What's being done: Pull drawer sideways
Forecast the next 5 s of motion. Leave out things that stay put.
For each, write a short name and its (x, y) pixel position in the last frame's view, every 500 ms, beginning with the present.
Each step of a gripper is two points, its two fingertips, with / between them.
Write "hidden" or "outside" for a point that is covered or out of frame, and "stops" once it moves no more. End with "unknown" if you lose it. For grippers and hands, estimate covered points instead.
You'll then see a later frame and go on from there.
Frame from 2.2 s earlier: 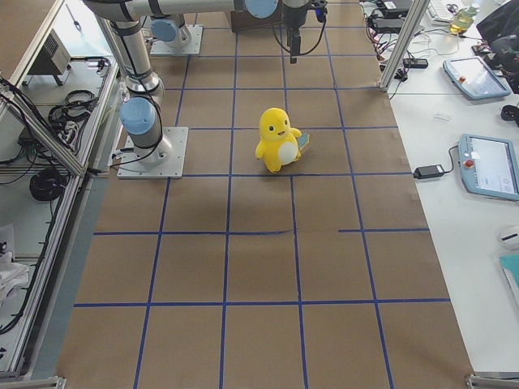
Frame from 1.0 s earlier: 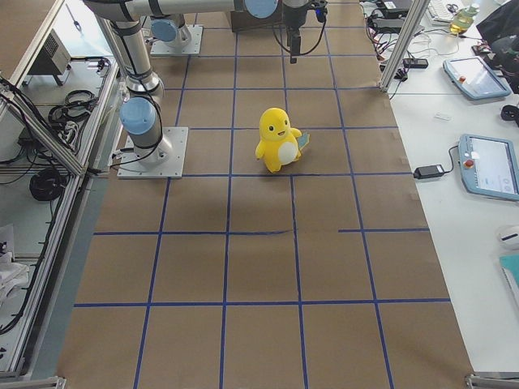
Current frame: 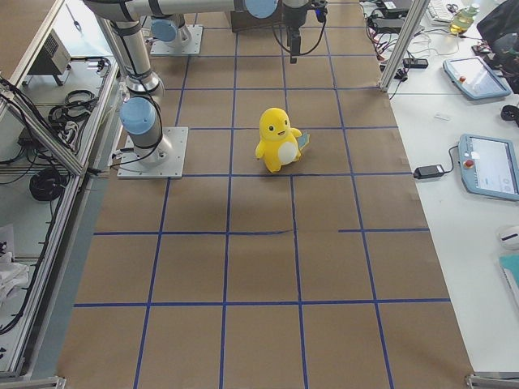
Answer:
robot's left gripper: outside outside outside/(276, 5) outside/(275, 16) outside/(273, 17) outside/(268, 14) outside/(265, 13) outside/(265, 10) outside/(265, 7) stops

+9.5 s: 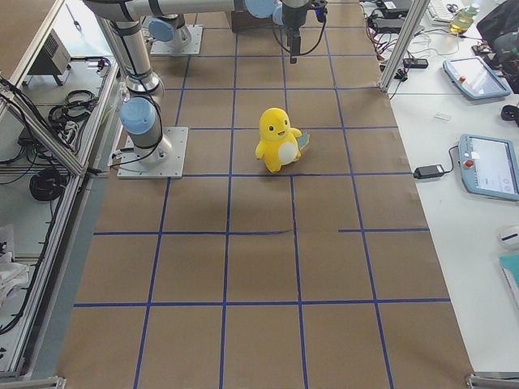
robot's left gripper: outside/(268, 0) outside/(268, 2) outside/(268, 4) (271, 2)/(270, 6) (272, 3)/(271, 8) (274, 4)/(273, 9) (275, 5)/(274, 9) (275, 5)/(274, 10) (275, 6)/(274, 10) (276, 8)/(275, 12) (276, 7)/(275, 15)

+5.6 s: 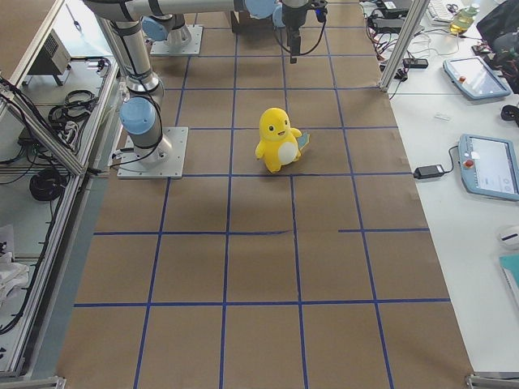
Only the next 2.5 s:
robot's left gripper: (278, 1)/(274, 20) (283, 4)/(280, 23) (288, 0)/(285, 17) outside/(280, 3) outside outside

